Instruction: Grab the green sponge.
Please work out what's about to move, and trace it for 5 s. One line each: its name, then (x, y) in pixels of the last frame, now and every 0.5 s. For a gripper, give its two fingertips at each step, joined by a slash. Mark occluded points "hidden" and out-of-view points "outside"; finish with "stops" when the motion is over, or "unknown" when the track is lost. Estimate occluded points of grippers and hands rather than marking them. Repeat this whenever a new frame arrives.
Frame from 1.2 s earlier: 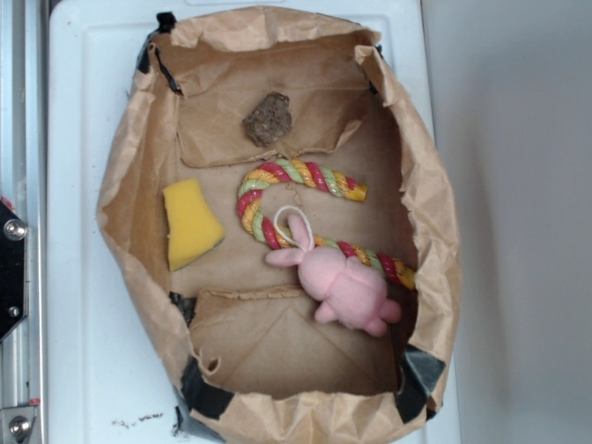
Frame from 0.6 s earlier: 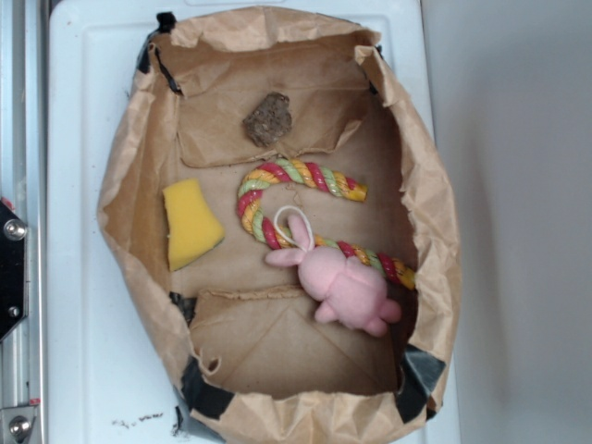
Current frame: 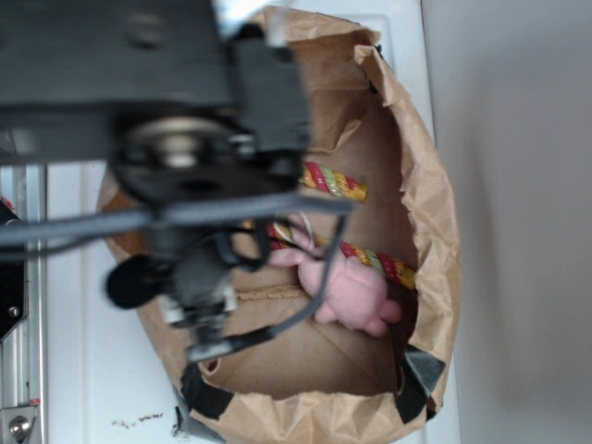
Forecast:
black robot gripper: (153, 180)/(259, 171) (193, 175)/(294, 180) (213, 171)/(310, 186) (202, 168)/(296, 191) (190, 144)/(276, 189) (191, 162)/(269, 210) (186, 193)/(258, 238) (171, 198)/(240, 241) (165, 199)/(232, 240) (164, 199)/(230, 238) (174, 203)/(222, 230)

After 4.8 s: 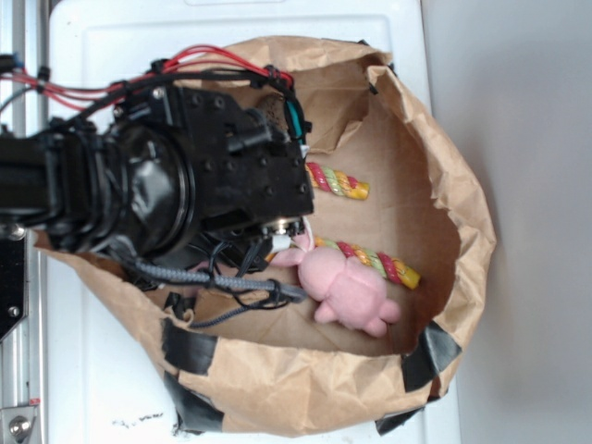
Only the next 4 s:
yellow and green sponge: hidden hidden hidden (187, 189) (205, 174) (214, 174) (217, 182) (220, 191) (222, 196)
black robot gripper: (166, 200)/(231, 237) (183, 206)/(212, 224) (188, 207)/(209, 222) (193, 180)/(216, 195) (217, 165)/(241, 179) (230, 164)/(255, 177) (234, 173)/(261, 184) (239, 182)/(267, 192) (242, 187)/(270, 196)

